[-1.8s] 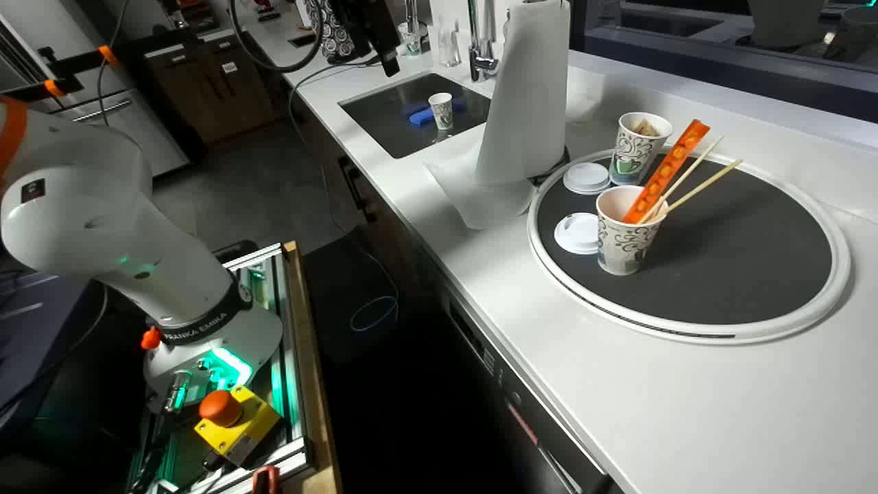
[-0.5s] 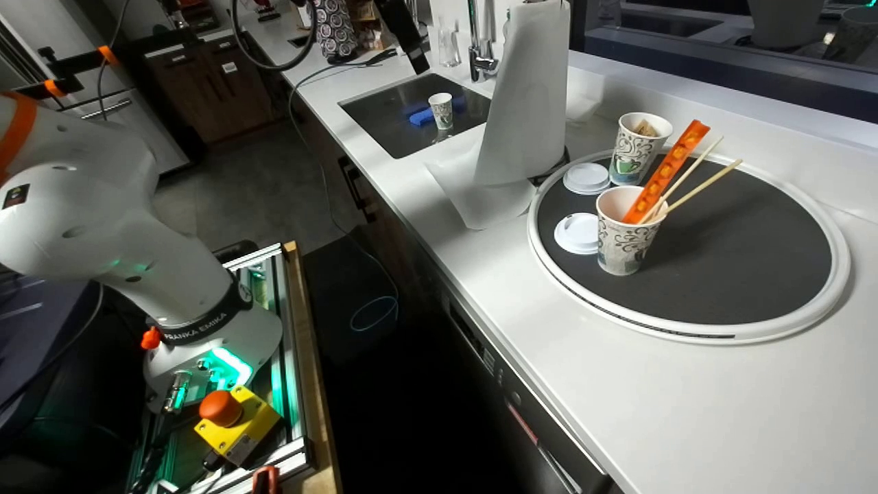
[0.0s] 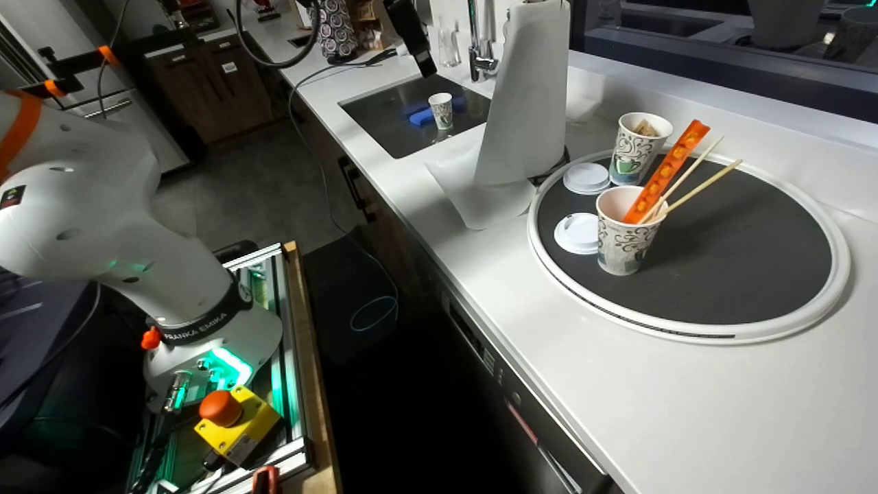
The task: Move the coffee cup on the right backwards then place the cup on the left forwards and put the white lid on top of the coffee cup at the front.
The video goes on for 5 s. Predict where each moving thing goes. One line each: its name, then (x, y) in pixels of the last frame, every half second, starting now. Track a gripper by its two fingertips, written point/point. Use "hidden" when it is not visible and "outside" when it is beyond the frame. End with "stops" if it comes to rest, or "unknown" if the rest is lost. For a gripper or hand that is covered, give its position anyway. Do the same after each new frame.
paper cup with stirrers and orange packet: (628, 231) (628, 231) (628, 231) (628, 231) (628, 231) (628, 231) (628, 231) (628, 231) (623, 229) (693, 185) (738, 139)
gripper: (431, 74)/(420, 54) (458, 77)/(458, 54) (506, 135)/(521, 111) (513, 176)/(532, 156) (560, 191)/(552, 165) (602, 210)/(571, 191) (621, 194)/(585, 179) (621, 206)/(596, 195) (614, 199)/(611, 197) (670, 174)/(668, 173) (727, 88)/(725, 87)

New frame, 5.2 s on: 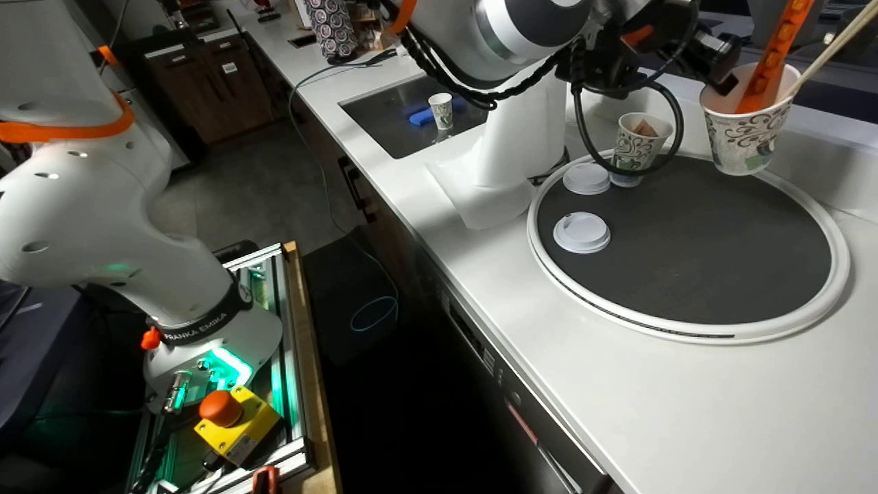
paper cup with stirrers and orange packet: (746, 119) (782, 104) (750, 152) (742, 177) (741, 182) (731, 187) stops
gripper: (729, 88)/(727, 88) (765, 72)/(762, 71) (719, 130)/(717, 129) (730, 150)/(728, 149) (726, 154)/(724, 153) (730, 163)/(712, 156) (784, 126)/(734, 113) (742, 74)/(690, 66) (678, 124)/(634, 114) (657, 129)/(618, 115) (652, 146)/(622, 126)

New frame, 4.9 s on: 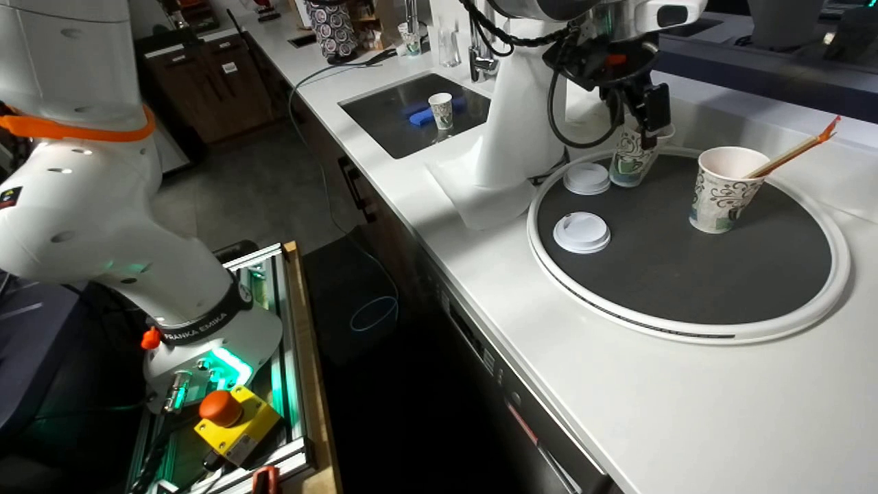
paper cup with brown packets: (638, 148) (638, 149) (638, 150) (640, 146) (642, 151) (643, 212) (651, 260) (710, 226) (746, 203) (720, 222) (711, 232)
white cup lid: (582, 232) (582, 232) (582, 232) (582, 232) (582, 233) (587, 240) (592, 246) (597, 251) stops
white cup lid: (586, 178) (586, 178) (586, 178) (586, 180) (585, 182) (580, 187) (574, 191) (571, 196) stops
gripper: (649, 147)/(619, 127) (661, 141)/(634, 116) (648, 153)/(637, 137) (650, 145)/(649, 144) (656, 139)/(656, 138) (617, 216)/(617, 215) (638, 267)/(639, 265) (712, 233)/(714, 231) (730, 203)/(732, 201) (705, 227)/(707, 223) (709, 226)/(729, 196)

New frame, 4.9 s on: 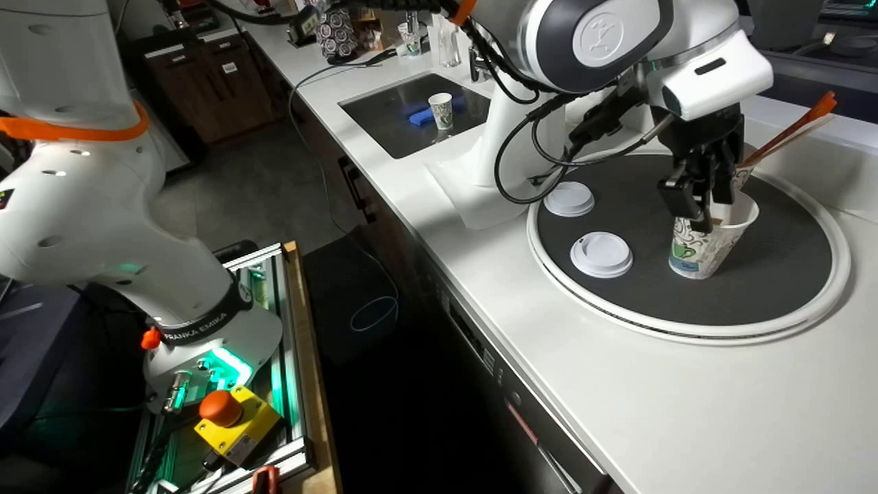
gripper: (704, 230)/(723, 204) (713, 145)/(721, 98) (608, 144)/(600, 108) (595, 157)/(584, 122) (587, 175)/(568, 144) (573, 220)/(552, 190) (576, 220)/(548, 191) (592, 217)/(554, 193) (594, 238)/(551, 216) (594, 243)/(554, 225) (602, 240)/(557, 223)

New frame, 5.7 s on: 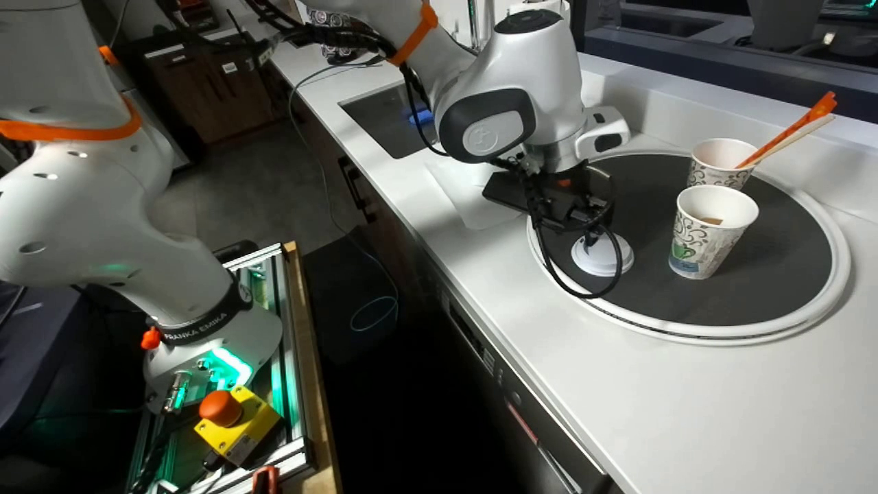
white cup lid: (602, 254) (600, 247) (601, 244) (641, 202) (673, 159) (700, 192) (714, 197) (725, 192) (721, 189) (714, 191) (714, 198)
gripper: (590, 241)/(560, 231) (586, 236)/(577, 233) (587, 233)/(583, 231) (623, 192)/(618, 190) (651, 140)/(645, 140) (678, 181)/(672, 179) (691, 177)/(684, 175) (699, 178)/(692, 177) (702, 177)/(695, 176) (693, 178)/(686, 177) (687, 189)/(681, 188)

